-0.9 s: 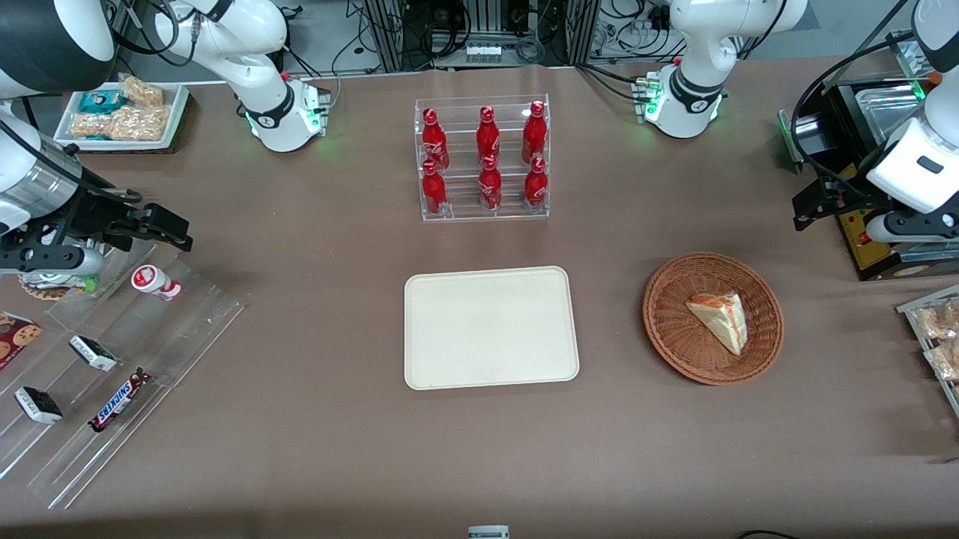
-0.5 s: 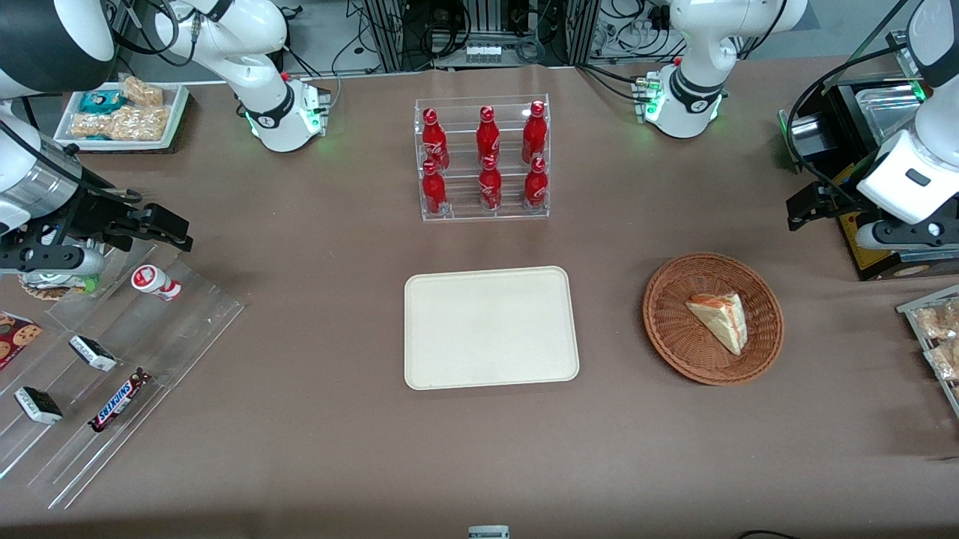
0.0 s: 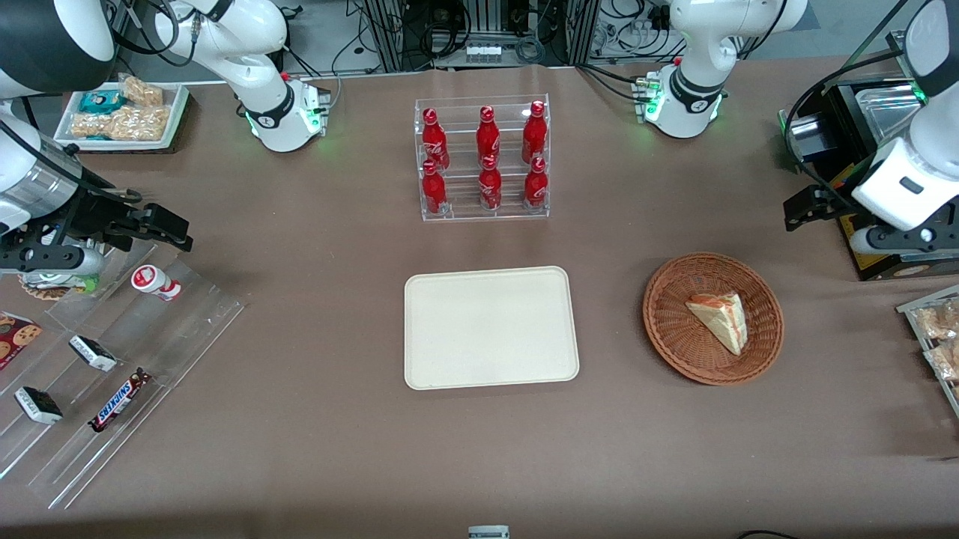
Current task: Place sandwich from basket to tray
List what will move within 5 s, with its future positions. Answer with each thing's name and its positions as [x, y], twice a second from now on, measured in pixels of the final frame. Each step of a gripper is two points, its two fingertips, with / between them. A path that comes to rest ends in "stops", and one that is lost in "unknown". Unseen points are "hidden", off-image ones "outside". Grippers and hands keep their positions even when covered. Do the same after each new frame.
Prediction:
triangular sandwich: [721, 319] [721, 319] [721, 319] [721, 319] [723, 323] [712, 330] [600, 337] [516, 332] [497, 333] stops
gripper: [790, 225]/[851, 224] [747, 271]/[798, 270] [717, 297]/[757, 284] [718, 320]/[743, 291] [716, 320]/[729, 304] [722, 321]/[727, 316] [595, 317]/[602, 315] [505, 311]/[511, 310] [492, 315]/[502, 314] [490, 315]/[530, 305] [595, 315]/[644, 299]

